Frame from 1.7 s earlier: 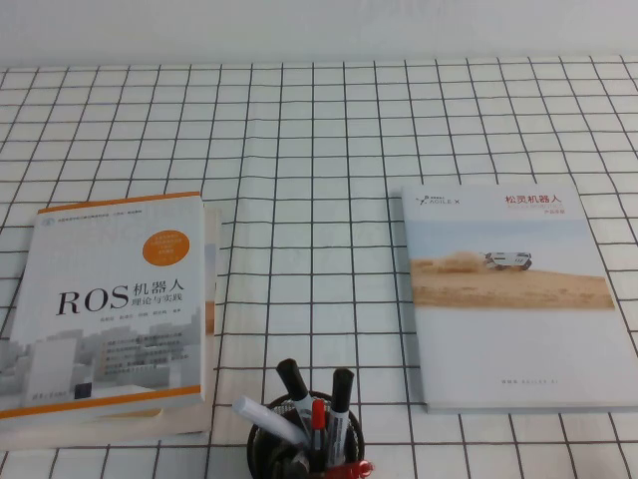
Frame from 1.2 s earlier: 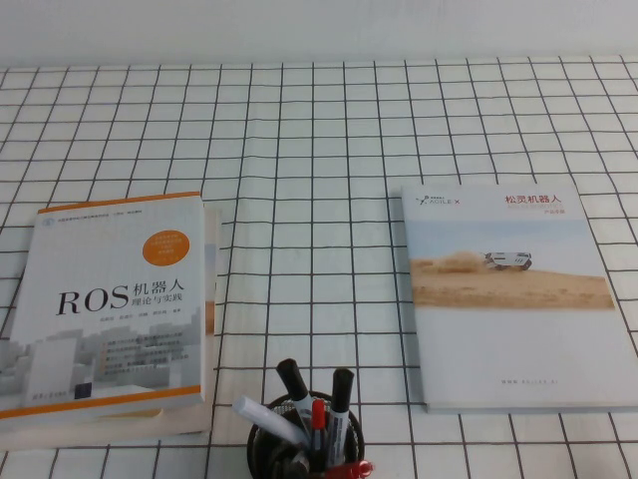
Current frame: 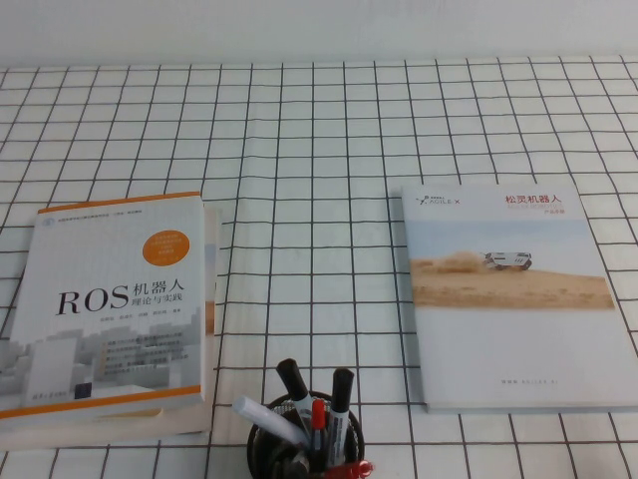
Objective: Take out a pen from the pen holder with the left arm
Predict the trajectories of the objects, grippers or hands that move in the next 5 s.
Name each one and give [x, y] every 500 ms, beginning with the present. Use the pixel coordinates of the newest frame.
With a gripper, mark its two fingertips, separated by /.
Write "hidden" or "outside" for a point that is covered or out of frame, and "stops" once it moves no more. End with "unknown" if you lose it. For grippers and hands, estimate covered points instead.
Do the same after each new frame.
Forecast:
black robot gripper: outside outside outside [10, 242]/[23, 245] [63, 256]/[78, 260] [123, 290]/[153, 294] [182, 327]/[230, 333] [188, 350]/[232, 363] [196, 368]/[239, 382] [229, 363]/[272, 376] [239, 368]/[285, 378]

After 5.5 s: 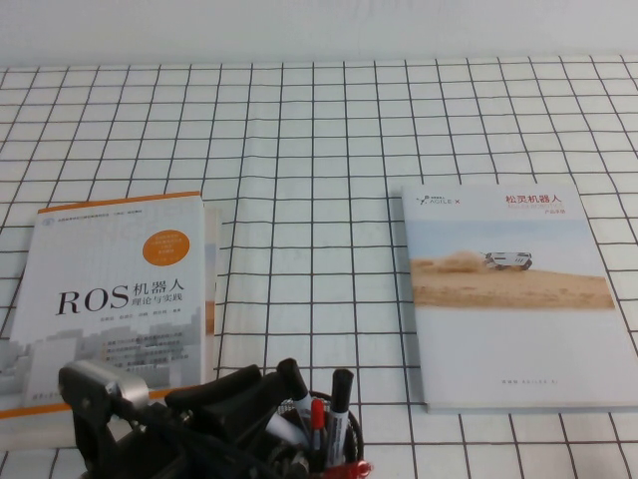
white paint marker: [279, 426] [277, 429] [277, 425] [274, 418] [277, 391] [290, 331] [290, 245] [271, 238] [262, 262] [260, 272] [259, 279]
black mesh pen holder: [305, 447] [295, 452] [297, 453] [298, 452] [306, 444] [318, 431] [321, 427] stops
black robot gripper: [256, 373]/[280, 380] [260, 371]/[275, 377] [257, 364]/[272, 371] [253, 357]/[269, 364] [250, 327]/[268, 334] [265, 263]/[284, 271] [281, 174]/[303, 185] [270, 171]/[290, 179] [256, 202]/[277, 206] [255, 214]/[278, 219] [245, 218]/[272, 224]

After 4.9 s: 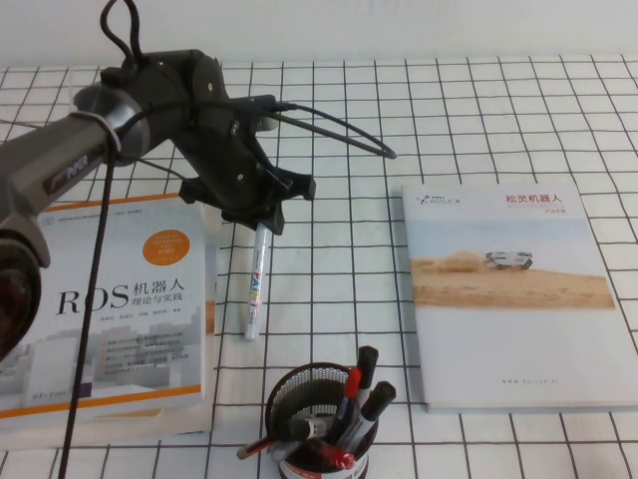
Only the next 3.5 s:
black robot gripper: [253, 224]/[278, 230] [214, 195]/[245, 200] [175, 165]/[213, 171] [76, 187]/[101, 187] [18, 323]/[36, 329] outside outside outside

